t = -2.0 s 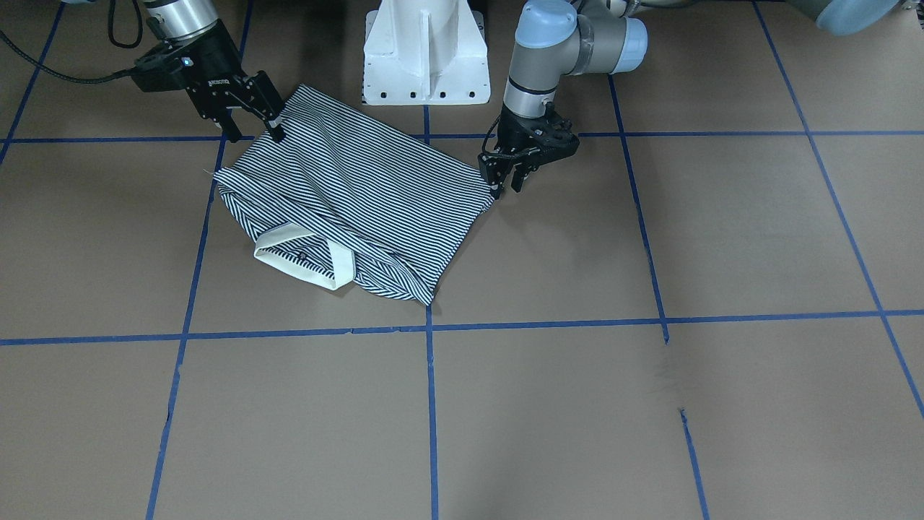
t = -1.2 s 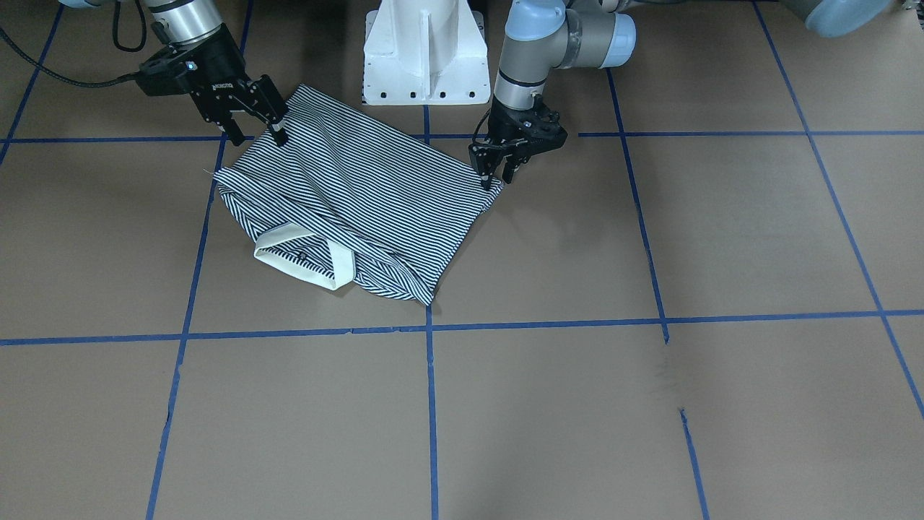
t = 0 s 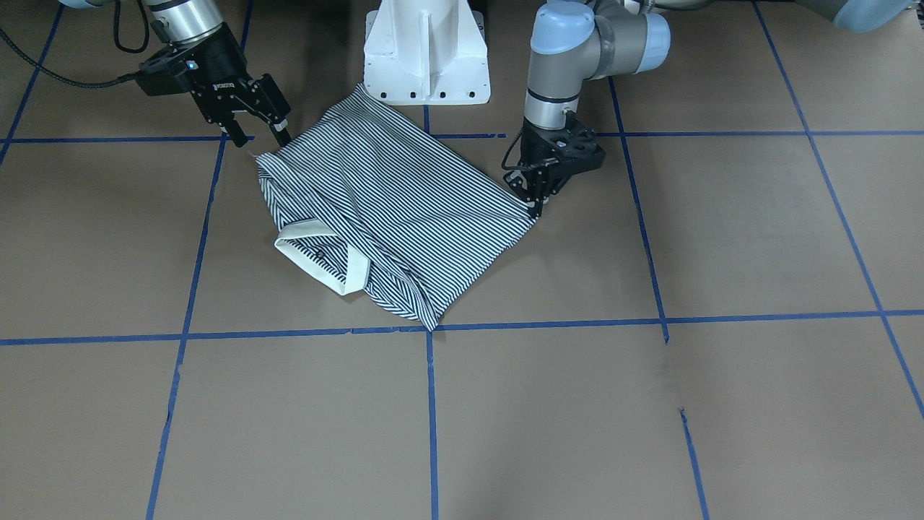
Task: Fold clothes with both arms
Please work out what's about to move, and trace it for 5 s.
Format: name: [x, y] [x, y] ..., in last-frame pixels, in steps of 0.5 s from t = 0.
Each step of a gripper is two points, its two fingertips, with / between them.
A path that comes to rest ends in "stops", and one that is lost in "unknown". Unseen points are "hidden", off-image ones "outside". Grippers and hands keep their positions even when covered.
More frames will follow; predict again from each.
striped shirt with white collar: [391, 207] [432, 257] [445, 281] [453, 299] stops
robot's left gripper: [534, 220]/[533, 220] [554, 336]/[553, 336] [537, 413]/[536, 413] [568, 444]/[548, 449] [657, 408]/[631, 416] [656, 369]/[632, 373] [660, 359]/[636, 363] stops
robot's right gripper: [286, 147]/[246, 148] [293, 145]/[252, 147] [302, 147]/[262, 151] [331, 179]/[288, 179] [421, 200]/[374, 195] [436, 190]/[396, 184] [428, 189]/[396, 183] [420, 187]/[391, 181] [420, 186]/[394, 180] [417, 187]/[395, 182] [408, 187]/[403, 186]

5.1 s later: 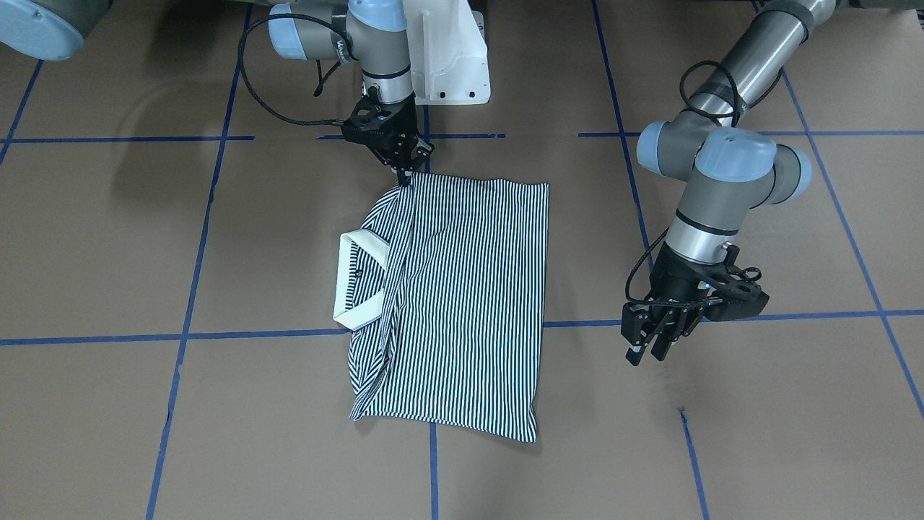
striped shirt with white collar: [455, 303] [448, 297] [441, 290] [439, 287] [439, 287] [439, 287] [439, 287] [439, 287] [438, 283] [436, 276] [432, 259]
robot's left gripper: [656, 360]/[632, 364] [648, 356]/[625, 360] [574, 283]/[553, 285] [531, 197]/[509, 199] [522, 169]/[500, 174] [522, 168]/[500, 173] [522, 169]/[501, 174] [521, 166]/[500, 171] [521, 166]/[505, 170] [510, 165]/[509, 165] [496, 112]/[495, 113]
robot's right gripper: [406, 186]/[405, 186] [402, 182]/[401, 182] [380, 172]/[380, 172] [373, 167]/[372, 167] [373, 167]/[372, 167] [374, 167]/[373, 166] [374, 167]/[373, 167] [374, 167]/[373, 167] [373, 167]/[372, 167] [373, 167]/[372, 167] [351, 144]/[350, 144]

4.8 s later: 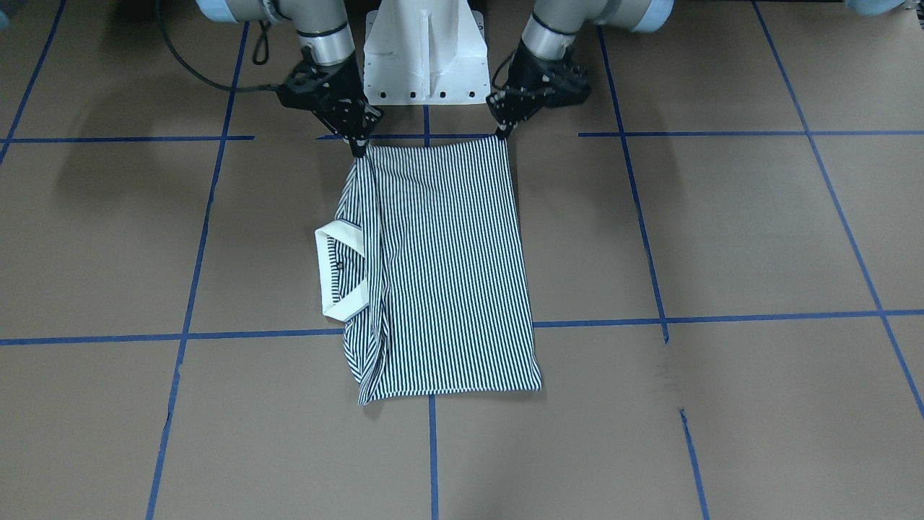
striped shirt with white collar: [435, 272] [429, 244] [434, 279] [433, 286] [432, 293] stops
robot's left gripper: [499, 138]/[499, 138] [498, 121]/[497, 122] [535, 202]/[534, 202] [541, 230]/[541, 230] [553, 275]/[552, 275] [574, 356]/[555, 361] [599, 346]/[550, 355] [667, 314]/[611, 312] [898, 302]/[824, 294] outside outside
robot's right gripper: [361, 157]/[360, 157] [353, 153]/[352, 153] [359, 231]/[358, 230] [358, 259]/[357, 259] [362, 288]/[361, 288] [357, 367]/[348, 365] [351, 393]/[299, 387] [260, 416]/[196, 412] [28, 418]/outside outside outside

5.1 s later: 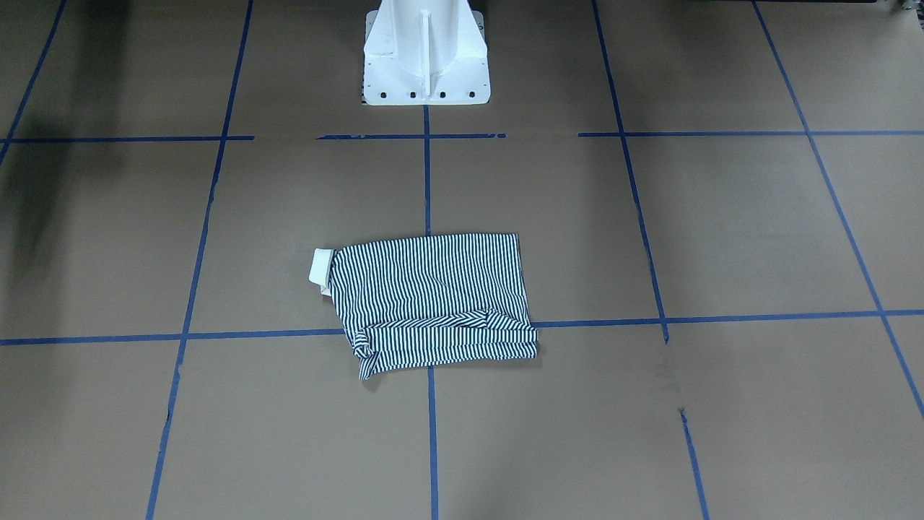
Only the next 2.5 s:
robot's left gripper: outside outside outside/[919, 182] outside/[894, 175] outside outside

